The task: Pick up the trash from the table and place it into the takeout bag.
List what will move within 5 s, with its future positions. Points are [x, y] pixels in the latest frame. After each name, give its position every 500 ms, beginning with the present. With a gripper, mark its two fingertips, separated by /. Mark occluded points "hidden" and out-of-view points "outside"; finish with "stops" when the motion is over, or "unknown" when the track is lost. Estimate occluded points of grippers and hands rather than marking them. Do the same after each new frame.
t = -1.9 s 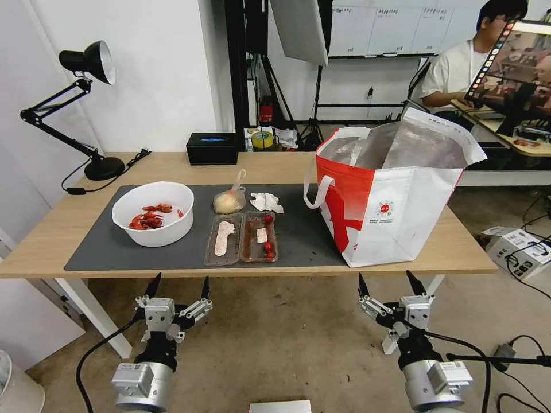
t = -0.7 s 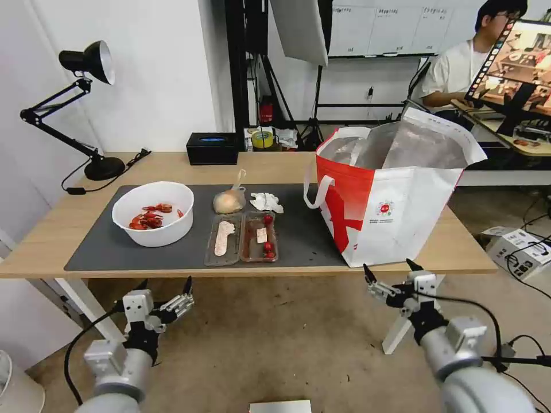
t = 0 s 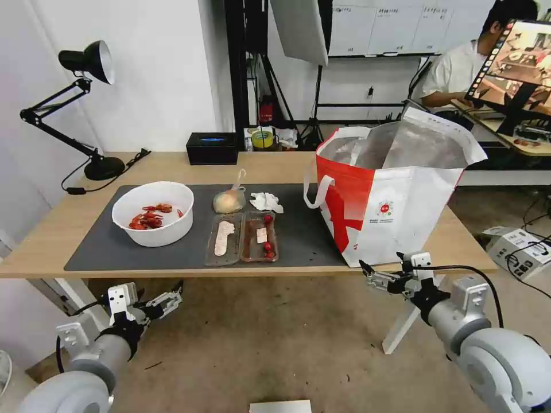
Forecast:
robot's left gripper: [144, 291]/[182, 281] [147, 288]/[184, 276] [168, 279]/[190, 255] [195, 273]/[206, 244] [216, 270]/[226, 242] [222, 272]/[234, 245] [230, 270]/[242, 243] [232, 267]/[244, 241] [232, 267]/[244, 241] [223, 258]/[233, 231] [225, 239]/[233, 212]
robot's right gripper: [399, 255]/[361, 262] [394, 257]/[357, 265] [390, 257]/[352, 265] [386, 256]/[350, 264] [387, 260]/[350, 268] [385, 263]/[349, 270] [386, 265]/[349, 272] [388, 268]/[350, 274] [388, 269]/[351, 275] [389, 271]/[351, 277] [391, 274]/[354, 280]

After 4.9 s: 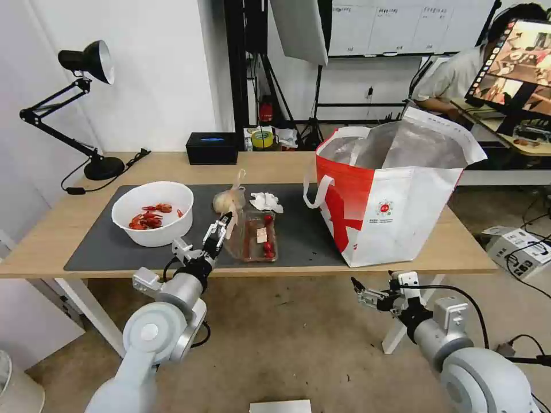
robot's left gripper: [223, 241]/[231, 214] [239, 237]/[248, 210] [238, 229]/[260, 214] [237, 221]/[259, 236] [252, 233]/[258, 238] [256, 242]/[256, 242] [252, 244]/[252, 244] [250, 249]/[250, 249] [249, 247]/[249, 247] [235, 246]/[235, 246] [234, 243]/[234, 243]
robot's right gripper: [391, 274]/[353, 280] [395, 278]/[357, 284] [398, 276]/[359, 281] [375, 262]/[341, 265] [352, 251]/[323, 250] [334, 234]/[309, 229] [316, 231]/[292, 221] [303, 229]/[278, 218] [283, 230]/[258, 219] [261, 230]/[234, 221] [261, 232]/[234, 222]

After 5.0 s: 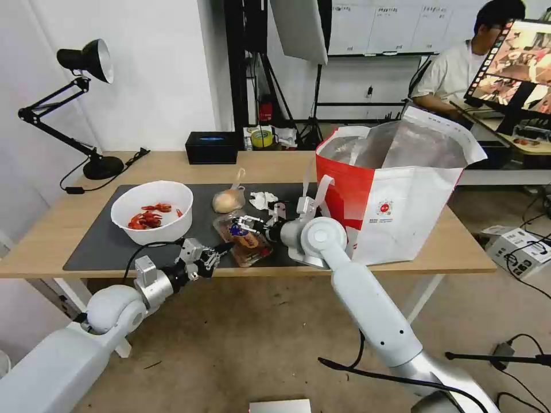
clear plastic clamshell food box: [243, 239] [243, 239] [241, 240] [238, 241] [238, 240] [239, 239] [238, 229] [251, 189] [289, 155] [340, 136] [369, 125]
robot's left gripper: [234, 243]/[234, 243] [235, 244]/[235, 244] [235, 244]/[235, 244] [235, 243]/[235, 243] [234, 242]/[234, 243] [219, 238]/[220, 238] [194, 247]/[194, 247] [167, 250]/[182, 256] [153, 250]/[186, 262] [158, 251]/[191, 263] [161, 253]/[194, 265]
robot's right gripper: [261, 232]/[234, 222] [257, 233]/[229, 223] [253, 232]/[226, 223] [249, 235]/[230, 229] [250, 238]/[247, 237] [248, 234]/[248, 234] [245, 222]/[245, 222] [254, 187]/[254, 187] [310, 117]/[310, 117] [382, 105]/[382, 105] [379, 130]/[379, 130]

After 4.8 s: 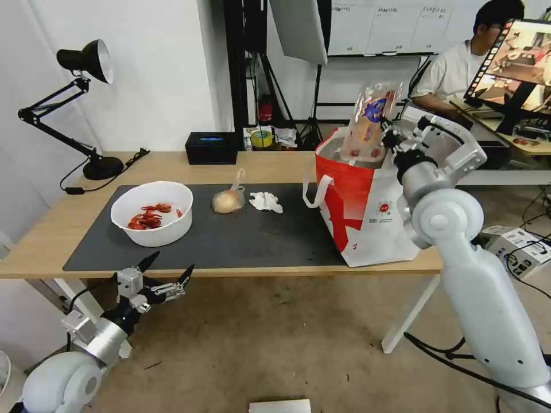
clear plastic clamshell food box: [370, 124] [368, 127] [366, 130] [363, 129] [358, 133] hidden hidden hidden hidden hidden hidden
robot's left gripper: [160, 253]/[194, 265] [164, 254]/[197, 266] [167, 257]/[200, 269] [168, 258]/[201, 270] [170, 258]/[203, 270] [170, 257]/[202, 269] [166, 255]/[199, 267] [156, 250]/[190, 261] [149, 252]/[184, 262] [136, 260]/[173, 268] [123, 274]/[162, 279]
robot's right gripper: [381, 123]/[381, 123] [378, 141]/[378, 141] [379, 134]/[379, 134] [376, 124]/[376, 124] [378, 130]/[371, 125] [380, 135]/[359, 120] [374, 130]/[347, 112] [339, 144]/[306, 142] [359, 179]/[320, 193] [374, 214]/[334, 226] [374, 252]/[335, 262]

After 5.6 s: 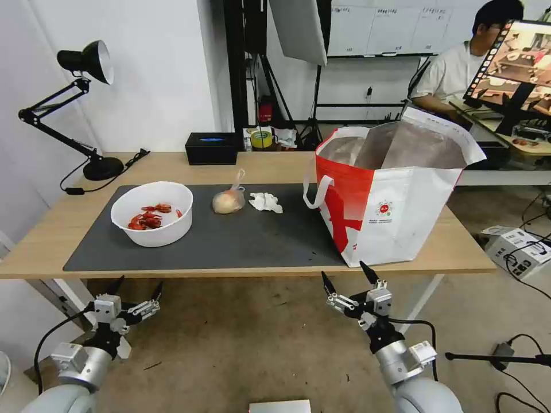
robot's right gripper: [361, 264]/[324, 274] [327, 248]/[292, 263] [285, 229]/[251, 243] [284, 211]/[251, 219] [274, 201]/[242, 205] [277, 197]/[246, 198] [284, 192]/[254, 193] [283, 188]/[254, 190] [281, 194]/[253, 198] [280, 198]/[253, 201] [272, 200]/[261, 202]

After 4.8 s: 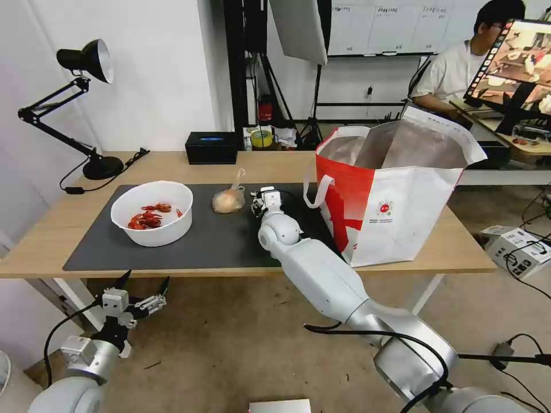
crumpled white tissue: [266, 200] [266, 198] [269, 180] [271, 162] [266, 149] [323, 122] [362, 120] [362, 125] hidden hidden hidden
robot's left gripper: [130, 272]/[168, 278] [132, 273]/[169, 278] [131, 276]/[169, 281] [129, 276]/[167, 281] [130, 279]/[168, 284] [128, 278]/[167, 282] [137, 279]/[176, 284] stops
robot's right gripper: [274, 200]/[257, 202] [268, 201]/[266, 201] [273, 184]/[273, 184] [276, 172]/[276, 172] [271, 161]/[271, 161] [324, 131]/[324, 131] [377, 127]/[376, 127] [379, 133]/[354, 135] [387, 134]/[344, 138] [354, 156]/[311, 164] [350, 201]/[308, 213]

